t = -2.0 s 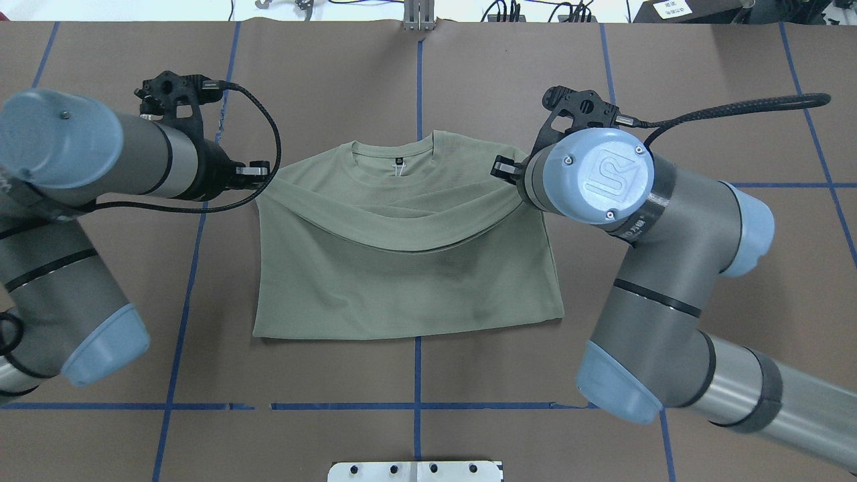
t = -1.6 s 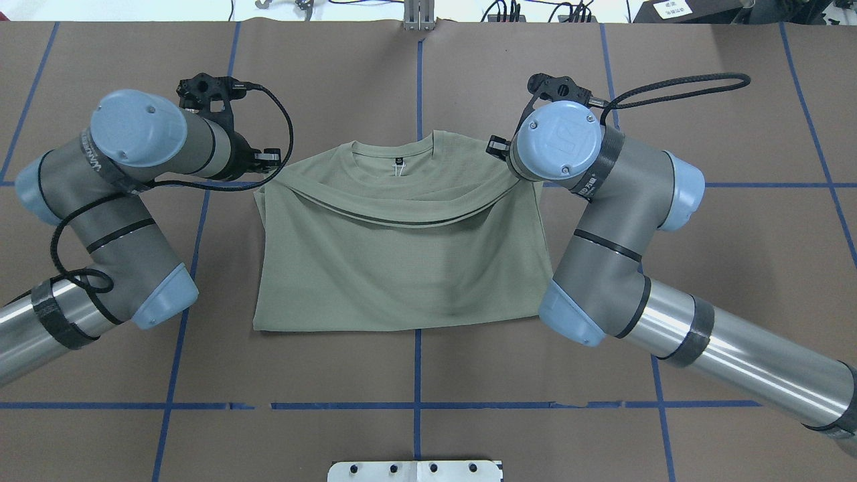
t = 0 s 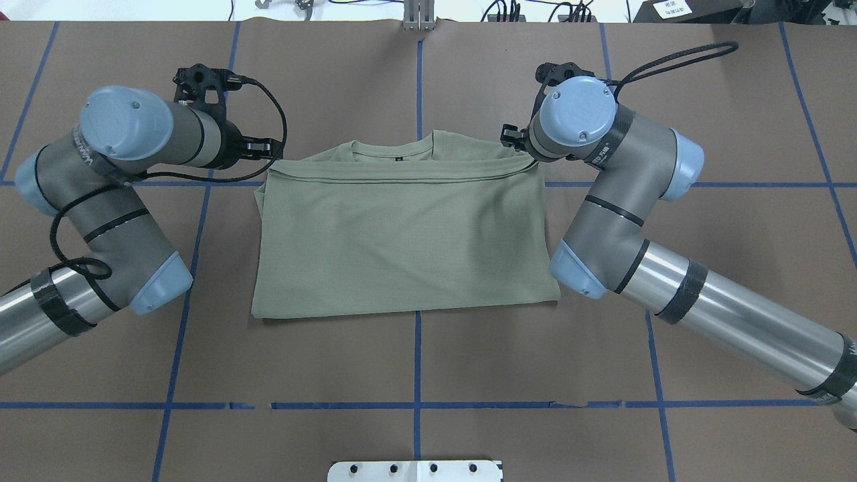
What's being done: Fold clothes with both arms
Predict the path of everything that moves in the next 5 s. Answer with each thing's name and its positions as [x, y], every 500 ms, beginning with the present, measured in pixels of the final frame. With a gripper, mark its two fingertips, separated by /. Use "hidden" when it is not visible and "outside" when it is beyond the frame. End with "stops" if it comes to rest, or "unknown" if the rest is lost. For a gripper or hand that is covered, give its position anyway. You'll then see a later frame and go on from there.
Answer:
olive green T-shirt: [406, 230] [406, 230] [406, 230] [406, 230] [406, 230] [404, 230] [383, 225] [357, 213] [325, 188] [319, 181] [319, 181]
robot's left gripper: [242, 154]/[275, 155] [213, 218]/[259, 223] [231, 288]/[271, 290] [246, 305]/[273, 305] [253, 310]/[273, 311] [262, 311]/[263, 311] [226, 268]/[228, 269] [177, 153]/[178, 153] [209, 75]/[210, 75] [186, 61]/[210, 70] [169, 68]/[213, 85]
robot's right gripper: [521, 148]/[548, 154] [528, 145]/[577, 149] [529, 145]/[577, 148] [528, 146]/[577, 149] [529, 146]/[578, 149] [529, 146]/[578, 149] [528, 146]/[577, 150] [526, 147]/[575, 150] [518, 149]/[567, 152] [474, 152]/[523, 157] [389, 142]/[431, 155]

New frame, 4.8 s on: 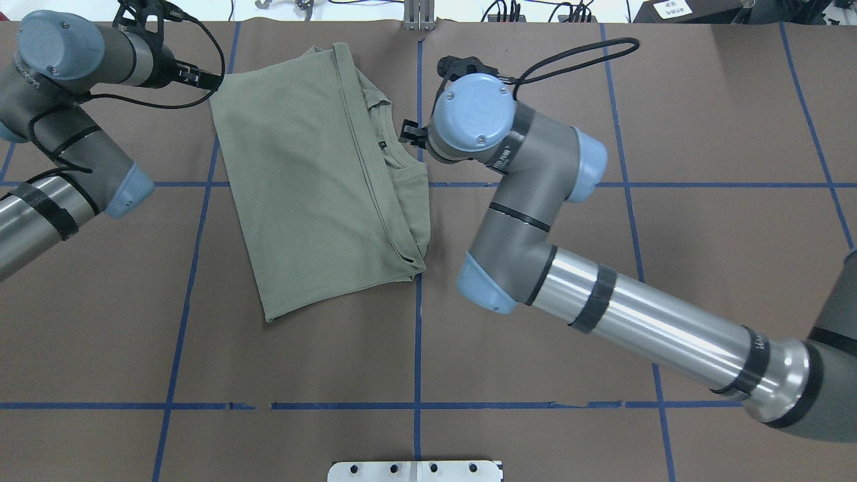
olive green T-shirt: [319, 181] [319, 181] [319, 181] [319, 181] [319, 181] [338, 190] [384, 213] [400, 222] stops
robot's right gripper: [419, 143]/[467, 154] [389, 153]/[424, 163] [405, 170]/[435, 178] [410, 177]/[434, 182] [414, 178]/[422, 179] [432, 186]/[433, 186] [493, 241]/[493, 241] [498, 251]/[513, 253] [453, 251]/[505, 250] [442, 290]/[492, 277] [440, 324]/[488, 307]

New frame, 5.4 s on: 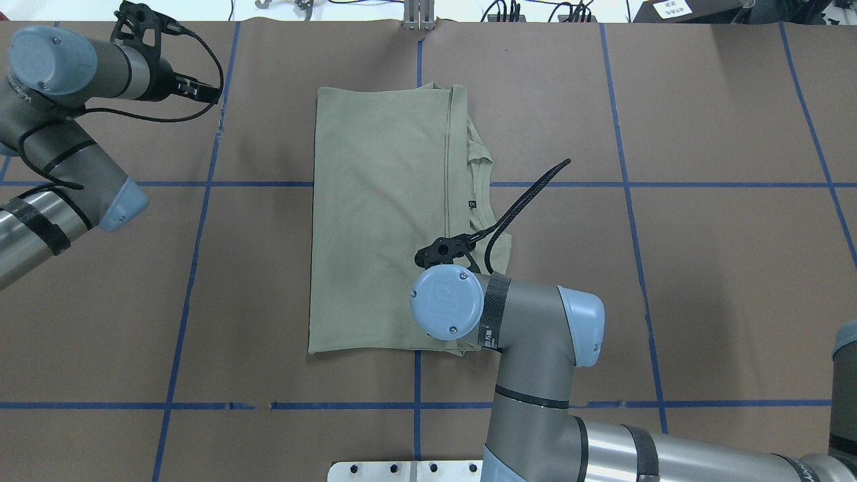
robot's right gripper: [452, 323]/[499, 306] [476, 315]/[508, 302] [485, 307]/[486, 306] [492, 308]/[494, 308] [470, 302]/[498, 303] [472, 285]/[511, 286] [464, 271]/[507, 266] [446, 271]/[494, 260] [454, 270]/[501, 256] [496, 252]/[542, 235] [529, 229]/[575, 211]

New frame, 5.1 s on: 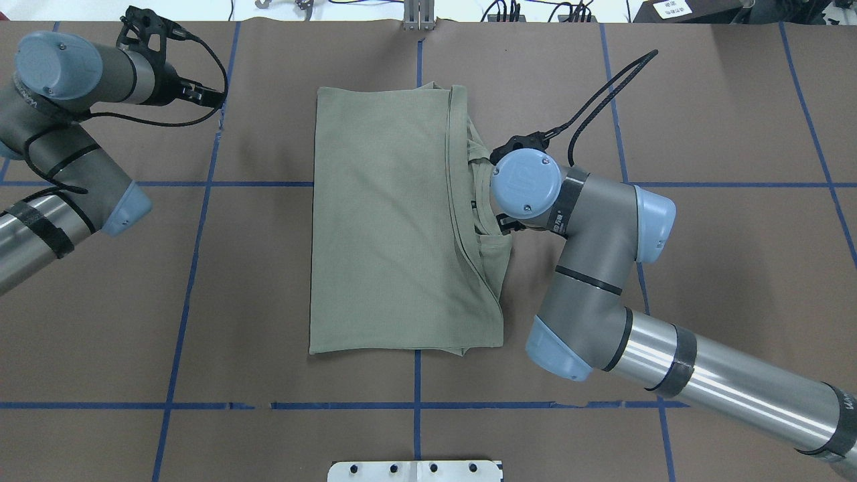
robot's left gripper: [178, 81]/[221, 98] [175, 86]/[218, 103] [174, 88]/[216, 105] [173, 88]/[216, 105] [175, 90]/[217, 107] [176, 91]/[218, 108] [178, 91]/[220, 108] [184, 95]/[225, 112] stops
robot's right gripper: [523, 226]/[569, 209] [452, 243]/[497, 227] [449, 261]/[480, 249] [463, 254]/[467, 252] [488, 254]/[488, 254] [501, 260]/[517, 255] [472, 220]/[522, 209] [447, 173]/[494, 162] [462, 165]/[506, 152] [472, 169]/[516, 156] [512, 145]/[556, 130]

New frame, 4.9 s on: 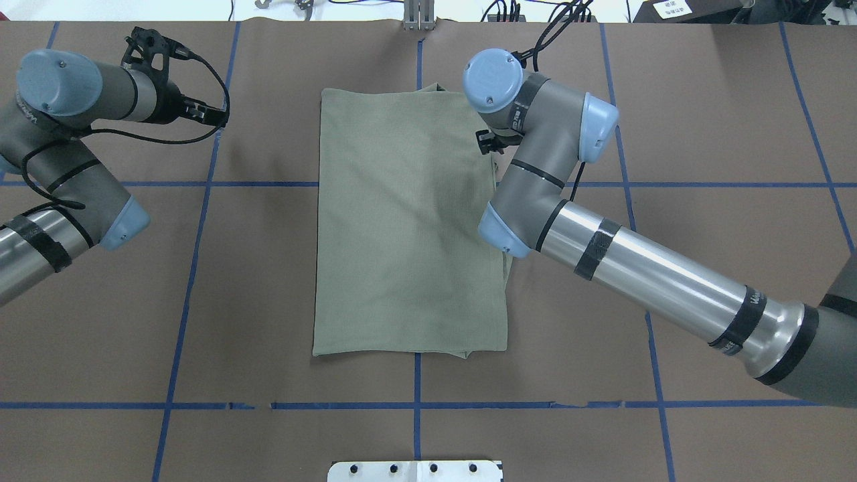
robot's left gripper: [185, 100]/[226, 117] [192, 100]/[234, 113] [229, 152]/[270, 154] [272, 246]/[310, 232] [302, 312]/[336, 291] [306, 335]/[341, 315] [313, 348]/[348, 329] [323, 346]/[357, 329] [319, 344]/[354, 327] [314, 347]/[351, 331] [319, 348]/[353, 334]
robot's right gripper: [504, 149]/[548, 135] [509, 136]/[556, 123] [479, 179]/[528, 180] [457, 238]/[504, 257] [459, 254]/[500, 281] [467, 256]/[507, 284] [467, 259]/[507, 285] [463, 261]/[504, 288] [461, 264]/[501, 290] stops

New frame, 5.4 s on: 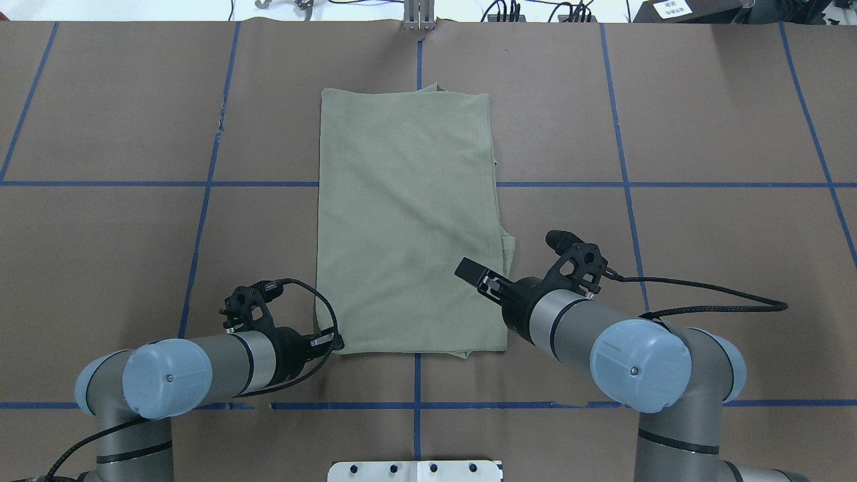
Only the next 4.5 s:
olive green T-shirt: [410, 224] [410, 224] [410, 224] [410, 224] [410, 224] [410, 224] [410, 224] [410, 235] [411, 253] [412, 270]
robot's right gripper: [460, 268]/[500, 294] [453, 271]/[490, 299] [454, 299]/[490, 327] [451, 317]/[487, 344] [444, 313]/[479, 340] [435, 305]/[468, 331] [448, 311]/[453, 315] [444, 306]/[449, 310] [449, 319]/[454, 323] [455, 318]/[461, 322]

